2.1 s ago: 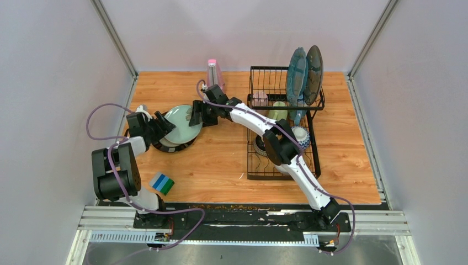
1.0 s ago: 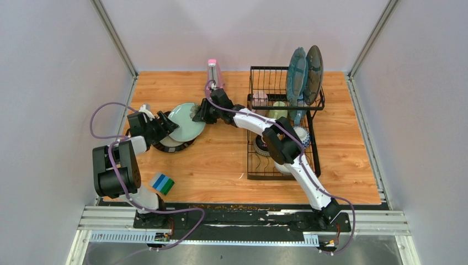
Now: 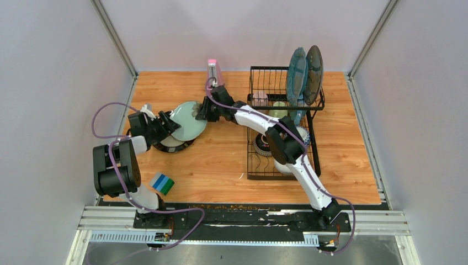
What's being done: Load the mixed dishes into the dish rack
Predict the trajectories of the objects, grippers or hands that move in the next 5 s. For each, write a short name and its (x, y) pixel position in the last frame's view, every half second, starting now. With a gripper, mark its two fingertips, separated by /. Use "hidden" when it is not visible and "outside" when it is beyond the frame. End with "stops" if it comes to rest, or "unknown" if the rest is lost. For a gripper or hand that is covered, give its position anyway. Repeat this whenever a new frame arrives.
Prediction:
pale green plate: (188, 121) (189, 121) (190, 120) (191, 120) (191, 119) (192, 115) (193, 106) (194, 98) (211, 78) (234, 70) (256, 62)
robot's left gripper: (171, 133)/(181, 126) (171, 133)/(181, 126) (171, 133)/(181, 126) (169, 138)/(181, 128) (163, 137)/(177, 128) (155, 139)/(170, 128) (147, 145)/(162, 133) (144, 151)/(159, 138) (143, 151)/(158, 138) (148, 150)/(162, 137) (150, 147)/(163, 134)
robot's right gripper: (198, 118)/(202, 119) (199, 117)/(202, 118) (200, 116)/(203, 116) (201, 116)/(203, 116) (201, 115)/(204, 115) (200, 114)/(203, 114) (201, 113)/(204, 113) (202, 100)/(205, 99) (220, 75)/(223, 74) (243, 72)/(247, 72) (265, 62)/(269, 61)

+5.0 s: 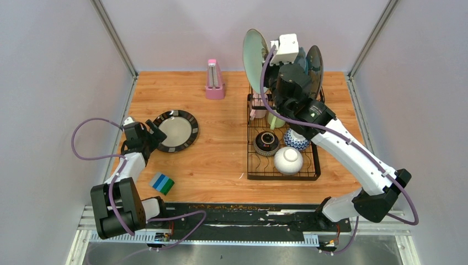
pale green plate: (256, 61) (276, 61) (279, 66) (280, 71) (281, 74) stops
robot's right gripper: (268, 61)/(272, 61) (286, 60)/(290, 60) (294, 64)/(298, 64) (288, 71)/(292, 71) (288, 72)/(292, 72) (287, 72)/(292, 72) (275, 69)/(285, 69) (282, 68)/(289, 69) (272, 67)/(290, 66) (254, 68)/(274, 62) (191, 105)/(204, 85)

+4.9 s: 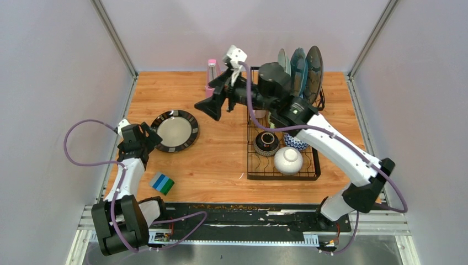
robot's left gripper: (141, 151)/(156, 137) (142, 151)/(157, 137) (148, 154)/(159, 139) (150, 148)/(159, 136) (154, 144)/(162, 134) (157, 142)/(162, 134) (159, 141)/(162, 137) (163, 142)/(165, 139) (163, 143)/(167, 138) (163, 143)/(170, 133) (162, 143)/(168, 134)
robot's right gripper: (196, 104)/(209, 84) (182, 117)/(196, 103) (183, 121)/(199, 110) (186, 125)/(202, 120) (187, 128)/(201, 126) (186, 127)/(197, 128) (188, 124)/(196, 126) (187, 125)/(192, 127) (190, 128)/(192, 129) stops

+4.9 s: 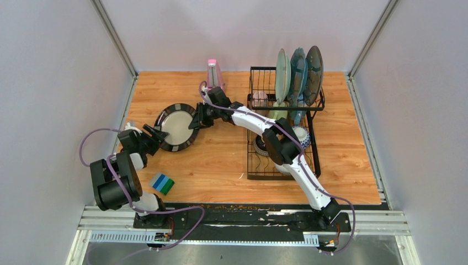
cream plate with dark striped rim: (177, 127) (179, 128) (183, 123) (194, 103) (216, 77) (235, 65) (248, 62) (260, 60) (266, 65) hidden hidden
robot's right gripper: (190, 128)/(191, 129) (192, 128)/(194, 129) (194, 124)/(197, 124) (207, 108)/(210, 107) (232, 74)/(235, 74) (252, 68)/(255, 68) (253, 56)/(257, 56) (267, 36)/(270, 36) (278, 40)/(281, 40) (279, 54)/(281, 54) (275, 62)/(283, 62)

